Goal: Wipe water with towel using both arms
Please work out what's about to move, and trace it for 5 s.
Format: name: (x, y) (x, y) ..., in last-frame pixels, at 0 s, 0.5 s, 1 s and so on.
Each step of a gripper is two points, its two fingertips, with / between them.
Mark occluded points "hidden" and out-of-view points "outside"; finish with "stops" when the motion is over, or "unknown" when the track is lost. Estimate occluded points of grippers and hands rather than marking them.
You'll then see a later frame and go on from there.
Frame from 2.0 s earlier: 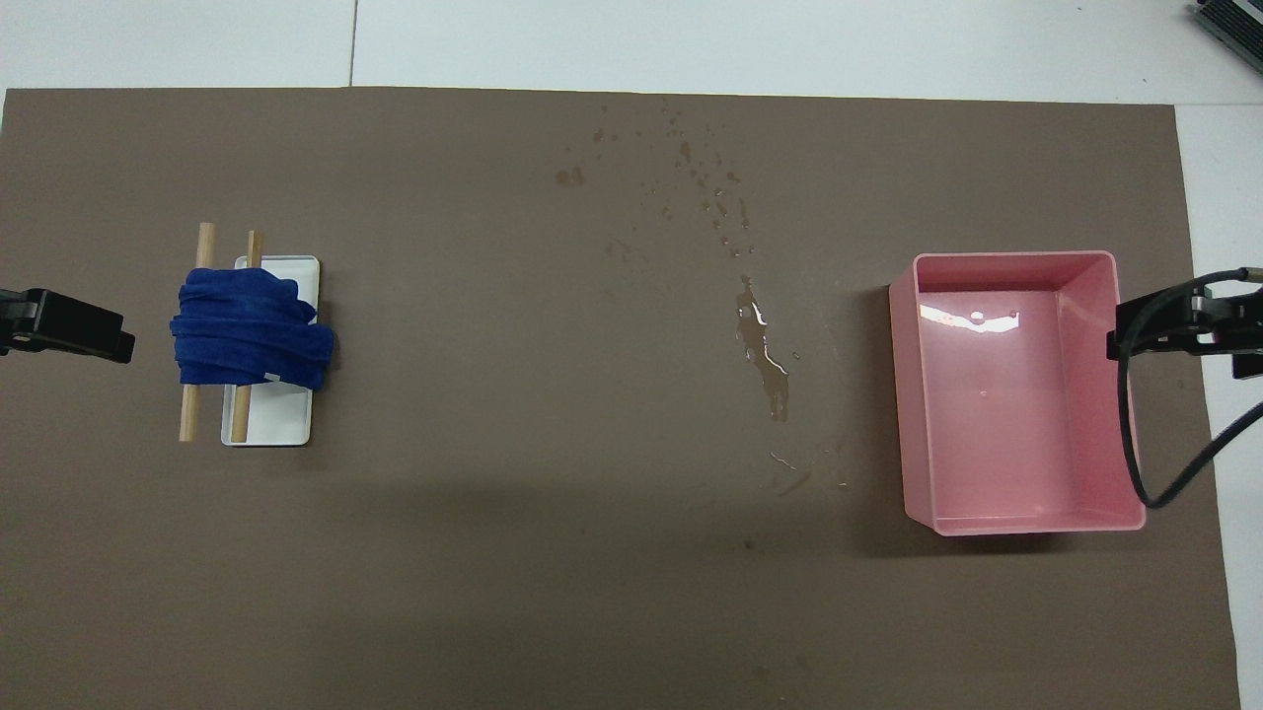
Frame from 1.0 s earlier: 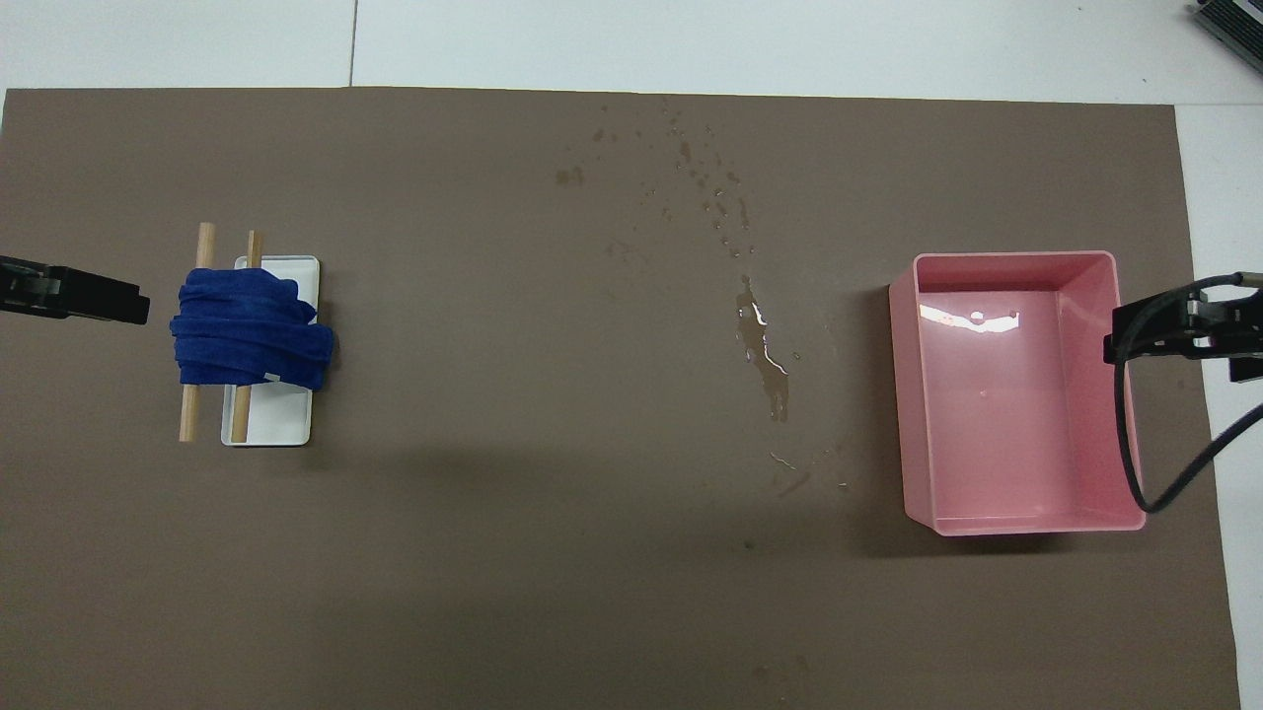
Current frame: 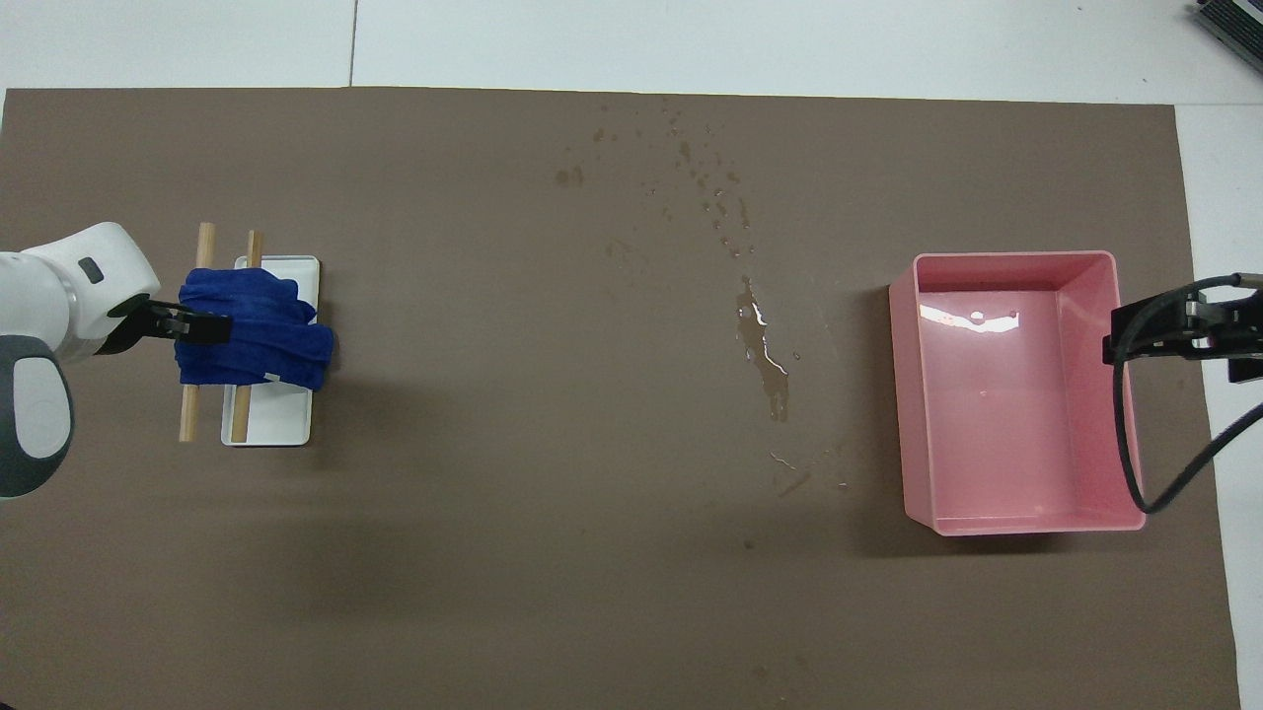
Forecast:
blue towel: (249, 327) (249, 327) (249, 327) (244, 328) (239, 329) (261, 320) (452, 336) (583, 313) (687, 315) (724, 332) (708, 339)
robot's left gripper: (219, 320)/(139, 303) (223, 323)/(160, 309) (216, 320)/(170, 310) (193, 312)/(178, 309) (186, 316)/(174, 314) (216, 287)/(205, 295) (395, 289)/(391, 305) (528, 278)/(528, 295) (634, 287)/(636, 305) (692, 305)/(695, 323) (700, 305)/(703, 323)
robot's right gripper: (1232, 369)/(1113, 352) (1231, 370)/(1113, 353) (1229, 373)/(1110, 356) (1229, 374)/(1111, 357) (1229, 377)/(1110, 360) (1224, 363)/(1106, 347) (1132, 375)/(1027, 336) (991, 383)/(925, 292) (825, 362)/(803, 251) (738, 362)/(724, 260) (695, 365)/(687, 320)

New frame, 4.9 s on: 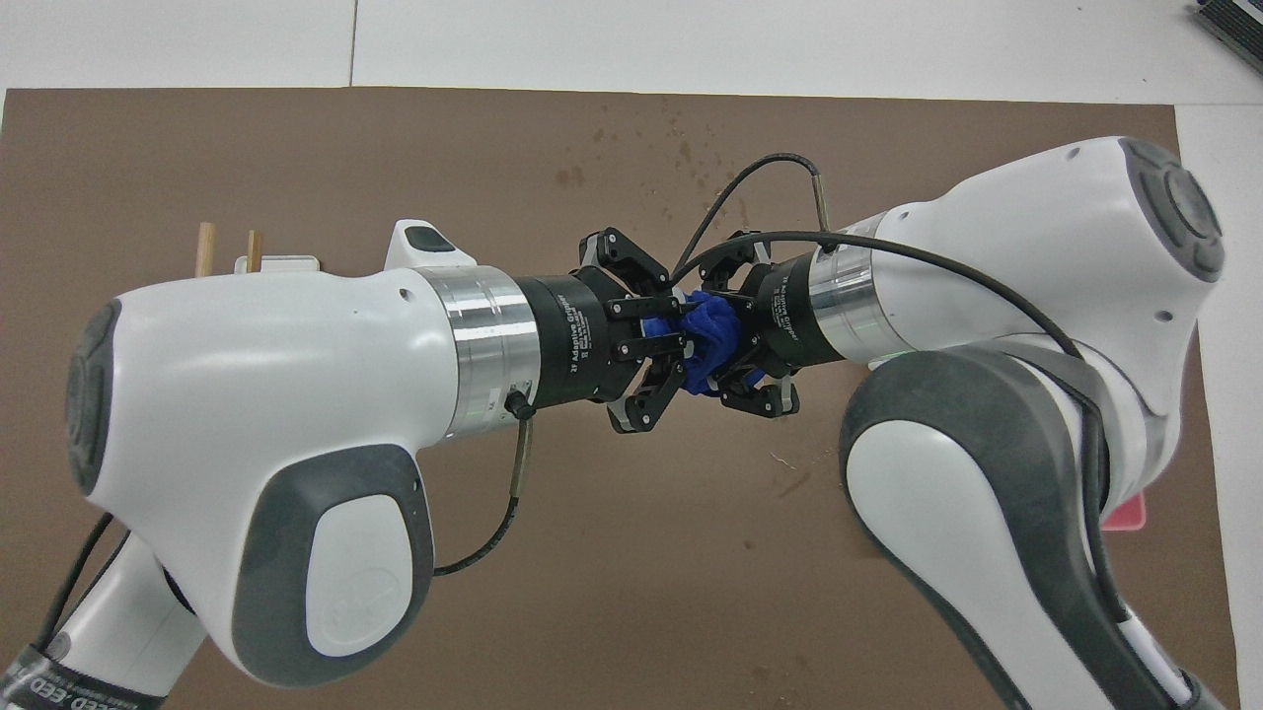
blue towel: (708, 341) (707, 329) (719, 259) (724, 200) (736, 193) (728, 243) (736, 309) (765, 392) (790, 461) (838, 460) (939, 428)
robot's left gripper: (700, 306)/(704, 324) (691, 287)/(699, 328) (555, 201)/(570, 315) (438, 214)/(384, 298) (265, 250)/(158, 273) (179, 309)/(68, 305) (162, 347)/(49, 343) (148, 352)/(35, 350) stops
robot's right gripper: (696, 374)/(686, 313) (702, 346)/(697, 320) (715, 263)/(712, 240) (736, 192)/(729, 176) (744, 185)/(734, 173) (737, 247)/(727, 237) (746, 311)/(735, 302) (779, 405)/(766, 396) (810, 469)/(796, 459) (836, 457)/(820, 446) (958, 420)/(941, 411)

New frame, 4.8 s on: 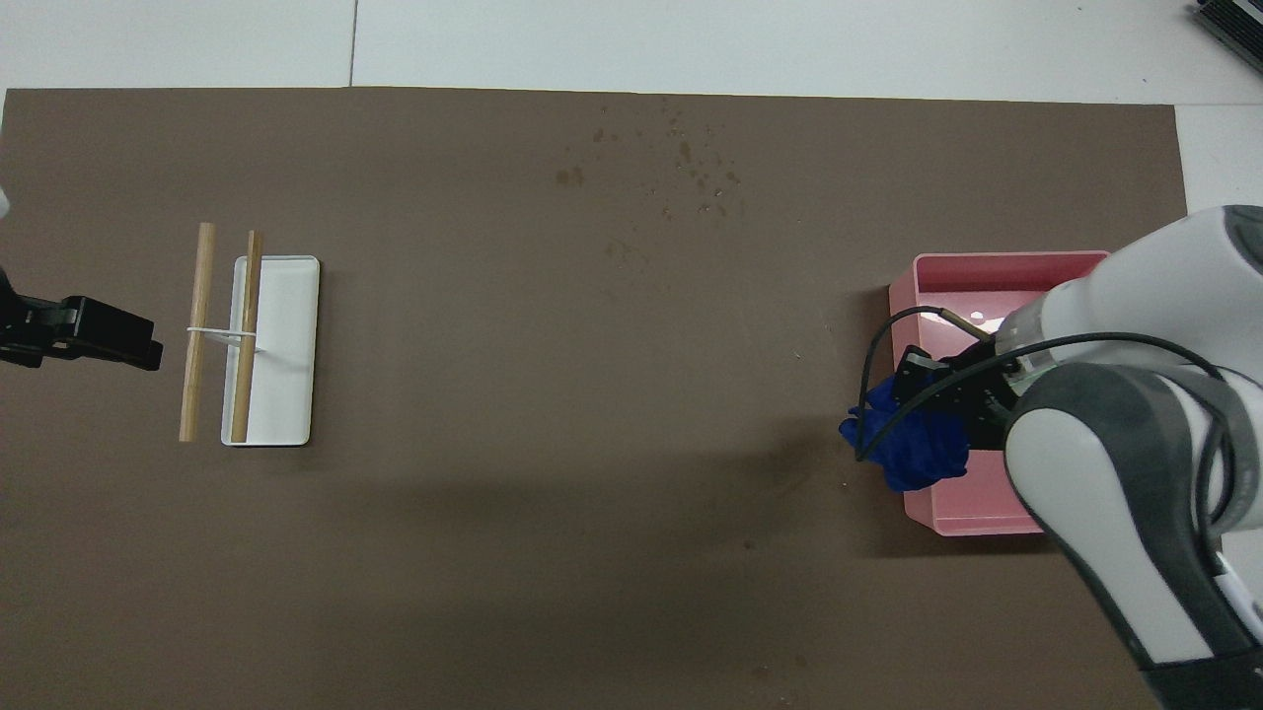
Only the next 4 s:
blue towel: (910, 434) (996, 415) (1022, 404) (979, 407) (967, 412) stops
robot's right gripper: (918, 428)/(901, 417) (1020, 408)/(1001, 401) (1016, 400)/(999, 397) (1015, 391)/(970, 385) (1104, 325)/(1011, 321) (1222, 304)/(1110, 297) (1229, 351)/(1114, 344) (1232, 335)/(1118, 328) (1216, 334)/(1103, 327)

